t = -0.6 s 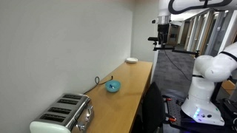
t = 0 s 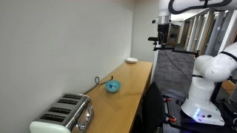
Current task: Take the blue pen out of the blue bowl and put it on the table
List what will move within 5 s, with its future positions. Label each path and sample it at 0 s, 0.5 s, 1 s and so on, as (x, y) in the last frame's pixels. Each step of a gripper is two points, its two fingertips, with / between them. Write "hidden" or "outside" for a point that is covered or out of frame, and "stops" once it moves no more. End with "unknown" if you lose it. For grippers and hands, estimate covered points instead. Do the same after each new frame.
gripper: (159, 45)/(163, 48) (159, 45)/(162, 48) (147, 50)/(149, 54) (128, 60)/(125, 63) (118, 70)/(113, 73) (117, 77)/(112, 80) (116, 80)/(111, 83) (116, 84)/(110, 86) (115, 85)/(109, 88) (113, 87)/(109, 88) (111, 87)/(110, 88)

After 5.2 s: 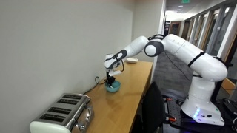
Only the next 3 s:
blue and white pen: (111, 86) (111, 83) (118, 82) (124, 82) (125, 87) (126, 91) (126, 94)
gripper: (111, 87)/(110, 87) (110, 83)/(109, 83) (114, 80)/(113, 80) (123, 82)/(122, 82) (128, 84)/(127, 84) (127, 85)/(126, 85) (128, 82)/(122, 82)

